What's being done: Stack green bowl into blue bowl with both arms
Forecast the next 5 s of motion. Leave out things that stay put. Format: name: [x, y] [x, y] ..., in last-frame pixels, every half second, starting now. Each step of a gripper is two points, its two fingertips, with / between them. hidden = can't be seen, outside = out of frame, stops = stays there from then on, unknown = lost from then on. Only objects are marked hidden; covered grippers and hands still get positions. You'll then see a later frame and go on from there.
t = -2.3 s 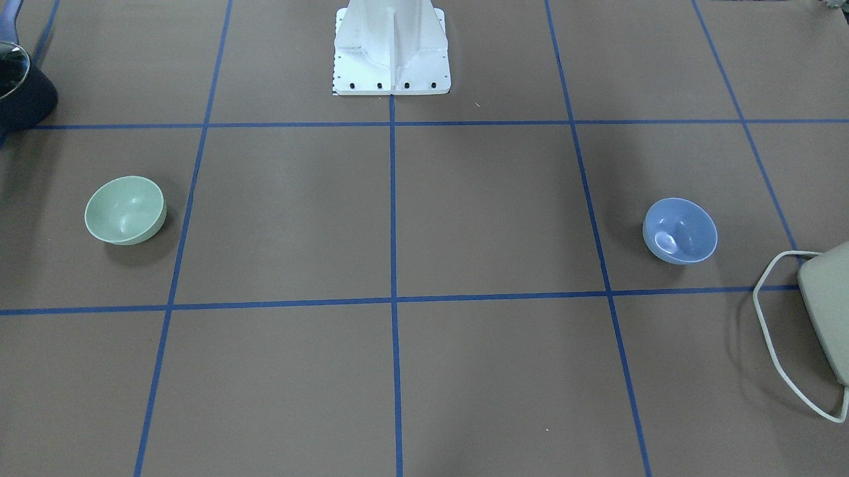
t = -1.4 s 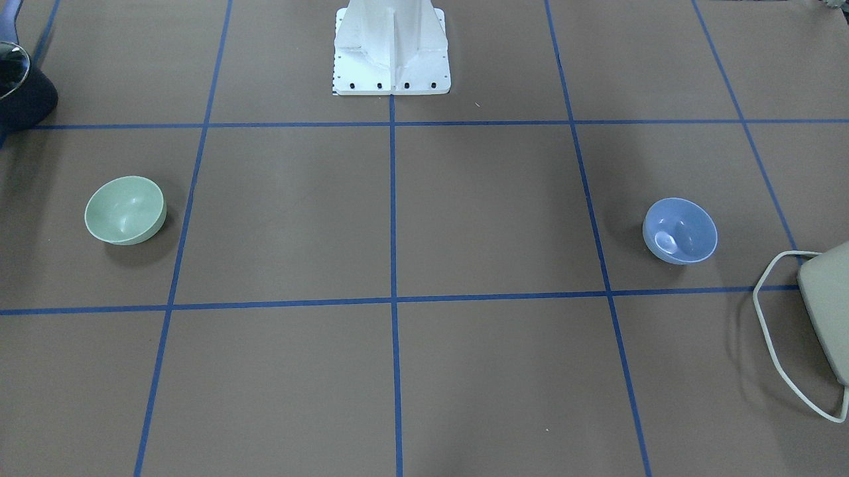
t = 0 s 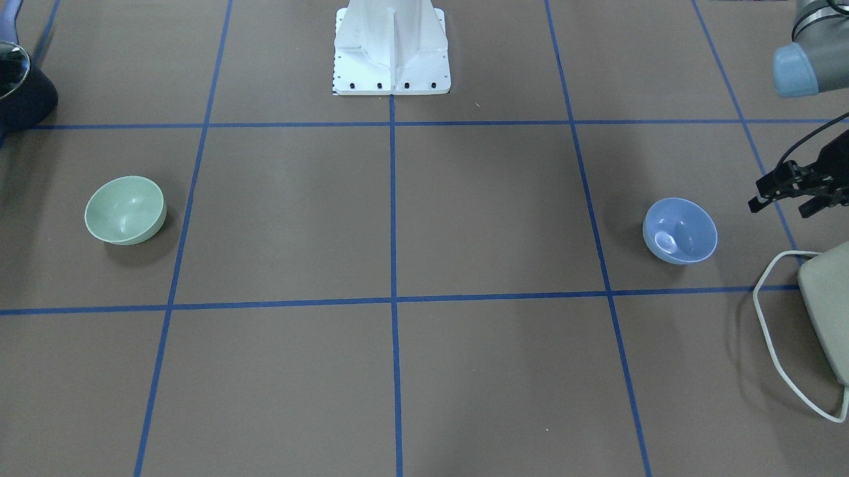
blue bowl: [681, 231] [681, 231] [681, 231] [681, 231] [681, 231] [680, 231] [676, 234] [652, 226] [611, 222] [543, 223] [475, 224]
robot's left gripper: [800, 215]/[753, 209] [762, 239]/[720, 234] [746, 242]/[705, 237] [734, 239]/[698, 235] [717, 239]/[698, 237] [714, 239]/[698, 237] [707, 238]/[705, 238] [686, 226]/[684, 226] [651, 224]/[649, 224] [573, 227]/[571, 227] [503, 223]/[501, 223]

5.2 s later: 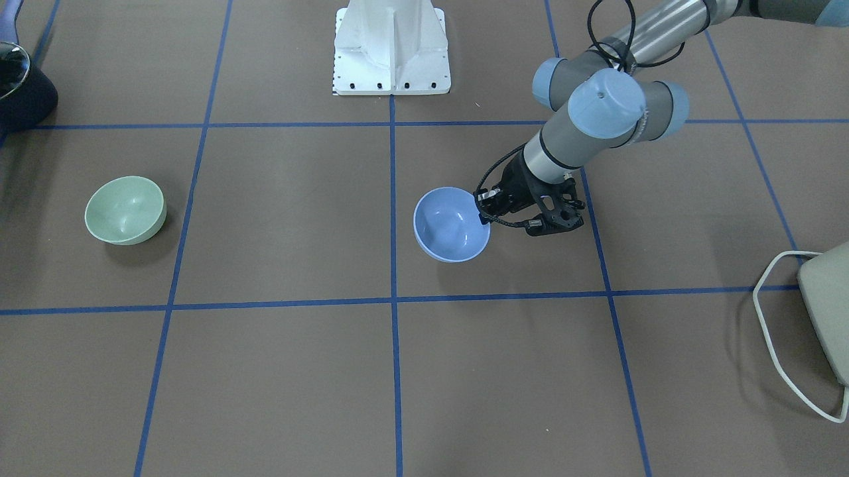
blue bowl: [451, 224] [425, 223] [401, 223] stops
robot's left gripper: [485, 220]/[483, 220] [440, 218]/[439, 218] [433, 216]/[432, 217] [432, 215]/[430, 215] [435, 217]/[427, 218] [446, 210]/[413, 213] [453, 212]/[418, 214] [458, 214]/[422, 216] stops
robot's right gripper: outside outside outside outside outside outside [7, 234]/outside [77, 225]/[35, 247] [101, 229]/[75, 243] [113, 227]/[88, 240] [116, 226]/[96, 238]

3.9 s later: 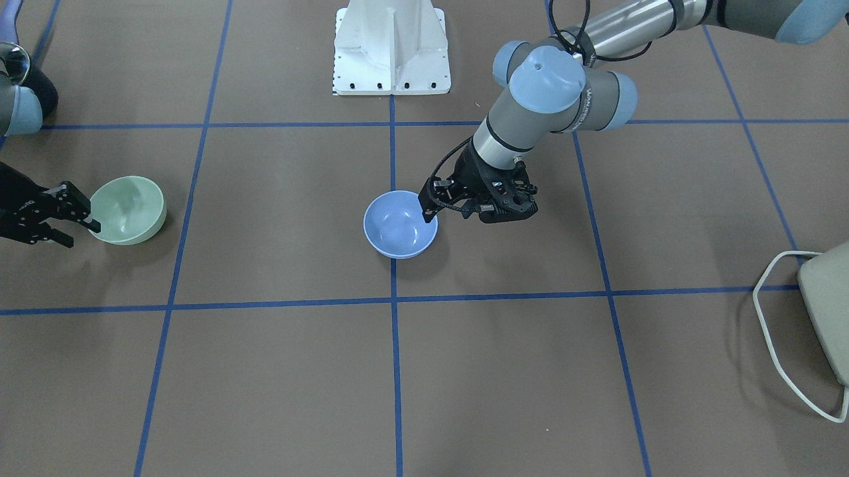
green bowl: [126, 211] [128, 210] [130, 210] [133, 210] [138, 212] [143, 214] [151, 218] [164, 223] [205, 235] [270, 232] [350, 217]
robot's left gripper: [461, 215]/[426, 218] [461, 215]/[426, 218] [462, 215]/[426, 218] [465, 217]/[430, 220] [467, 218]/[432, 222] [468, 219]/[433, 223] [471, 220]/[436, 224] [500, 224]/[464, 225] [551, 231]/[512, 230] [641, 237]/[598, 230] [684, 239]/[640, 230]
robot's right gripper: [99, 229]/[73, 243] [112, 227]/[87, 241] [116, 226]/[95, 238] [112, 232]/[105, 235] [115, 233]/[110, 236] [117, 233]/[114, 235] [120, 235]/[117, 237] [133, 242]/[131, 244] [165, 255]/[162, 257] [245, 258]/[242, 260] [322, 236]/[319, 238]

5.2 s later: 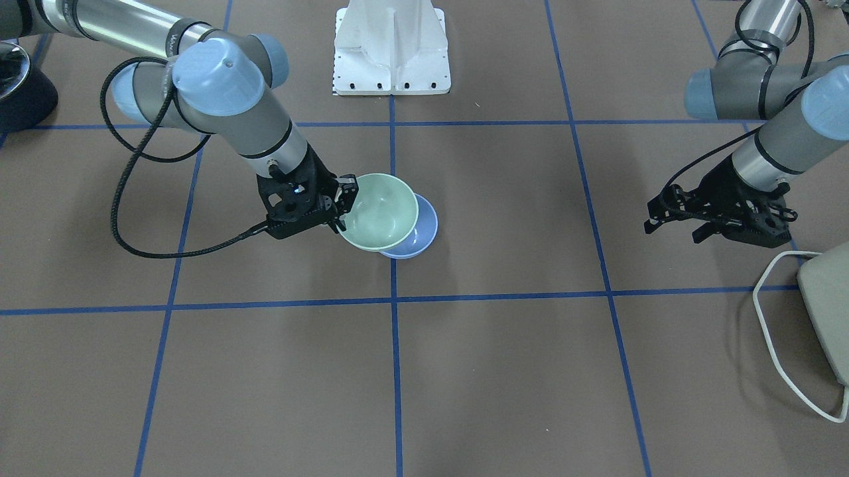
green bowl: [378, 212] [393, 210] [407, 208] [407, 212] [407, 215] [406, 217] [406, 219] stops
robot's right gripper: [342, 229]/[339, 230] [371, 219]/[368, 220] [373, 224]/[370, 225] [373, 227]/[370, 229] [375, 229]/[372, 230] [374, 230]/[371, 232] [372, 233]/[369, 235] [371, 235]/[368, 236] [372, 234]/[368, 235] [373, 232]/[368, 234] [382, 228]/[356, 237]

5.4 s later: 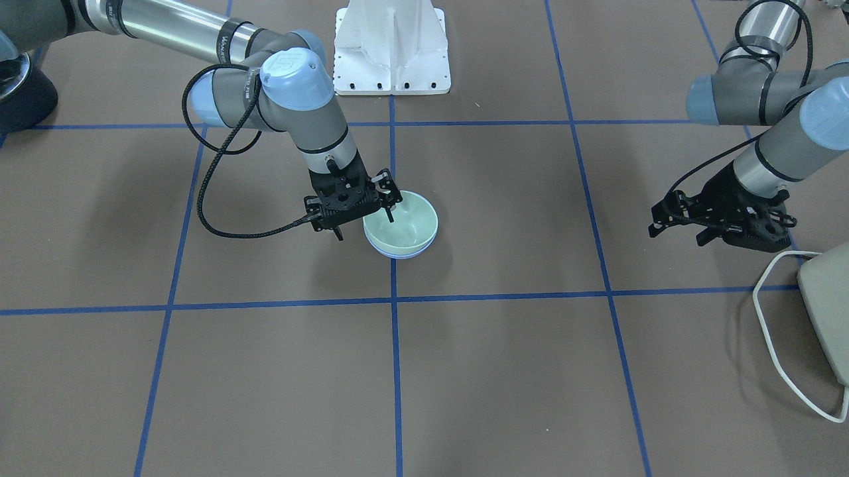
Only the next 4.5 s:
robot's left gripper: [695, 242]/[651, 234] [695, 242]/[651, 233] [695, 243]/[651, 234] [695, 243]/[651, 234] [703, 245]/[658, 235] [785, 244]/[734, 233] outside/[819, 213] outside outside outside
robot's right gripper: [389, 221]/[343, 238] [389, 220]/[345, 240] [380, 225]/[337, 250] [366, 235]/[321, 262] [288, 256]/[240, 281] [193, 252]/[138, 267] [89, 227]/[29, 233] [8, 227]/outside outside outside

